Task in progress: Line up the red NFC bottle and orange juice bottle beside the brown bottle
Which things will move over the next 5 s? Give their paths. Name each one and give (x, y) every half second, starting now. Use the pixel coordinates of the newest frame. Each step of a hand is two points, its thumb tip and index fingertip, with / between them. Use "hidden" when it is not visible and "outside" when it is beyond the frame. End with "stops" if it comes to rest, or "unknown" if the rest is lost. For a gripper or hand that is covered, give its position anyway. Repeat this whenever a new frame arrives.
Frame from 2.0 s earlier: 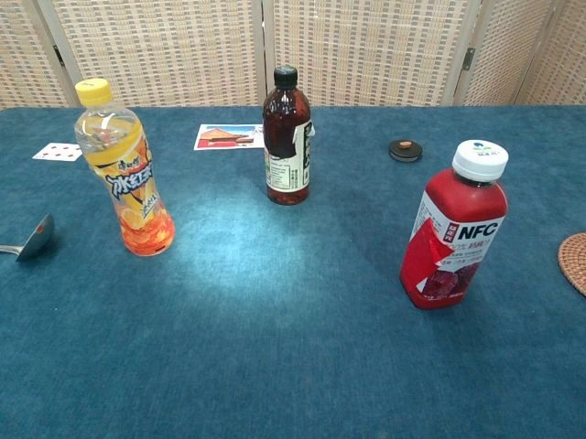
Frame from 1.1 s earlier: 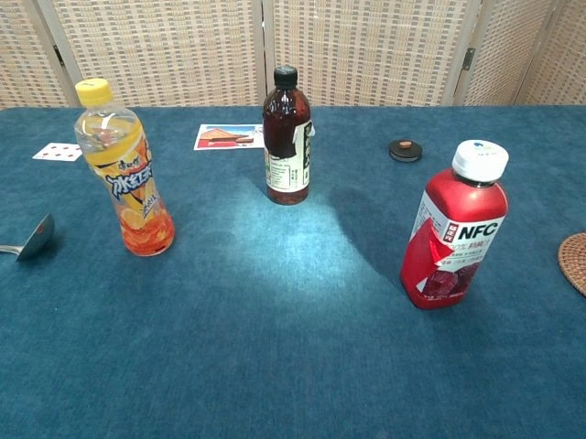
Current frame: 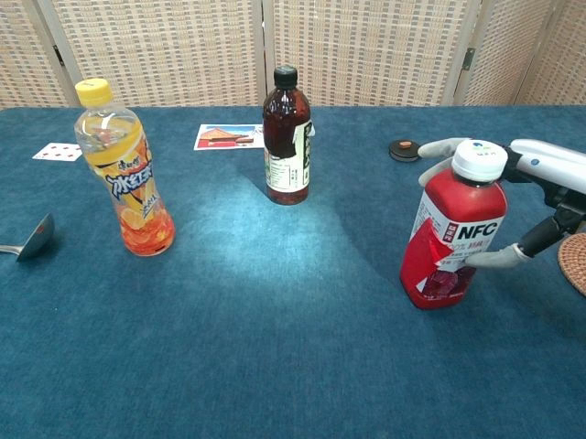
red NFC juice bottle: (453, 229) (447, 232) (454, 207) (458, 143) (460, 103) (454, 99) (434, 110) (409, 128) (403, 135) (401, 138) (389, 137)
right robot hand: (466, 262)/(419, 152) (438, 268)/(406, 207) (439, 243)/(417, 186) (438, 180)/(422, 122) (434, 137)/(424, 95) (430, 125)/(428, 86) (414, 130)/(412, 93) (392, 145)/(392, 107) (386, 152)/(386, 112) (385, 157)/(380, 116) (393, 156)/(383, 96)

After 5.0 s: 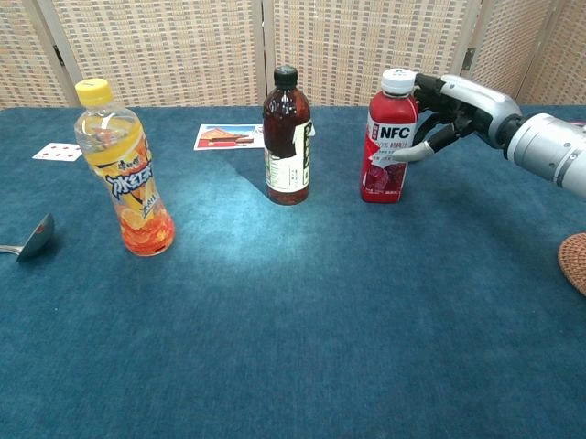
orange drink bottle with yellow cap: (125, 169) (125, 169) (125, 169) (125, 169) (125, 169) (125, 169) (125, 169) (127, 168) (124, 170) (138, 165) (155, 138)
left robot hand: outside outside outside outside outside (71, 195)/(82, 115) (98, 190)/(105, 116) (129, 185)/(130, 124) (137, 178)/(134, 125) (153, 169)/(150, 117) (174, 142)/(168, 91)
right robot hand: (393, 156)/(383, 96) (427, 145)/(408, 49) (584, 137)/(575, 36) outside outside outside outside outside outside outside outside

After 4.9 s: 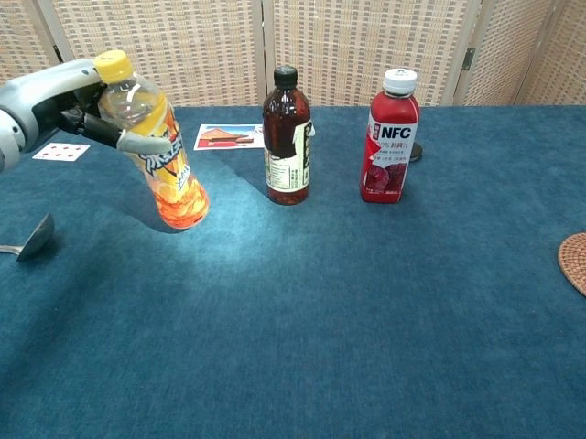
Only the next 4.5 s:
orange drink bottle with yellow cap: (152, 142) (169, 125) (189, 126) (193, 126) stops
left robot hand: (170, 145)/(165, 94) (190, 126)/(180, 80) (210, 127)/(201, 80) (214, 130)/(206, 78) (216, 132)/(207, 71) (206, 132)/(199, 65) (171, 144)/(167, 73) (112, 172)/(118, 87) outside outside

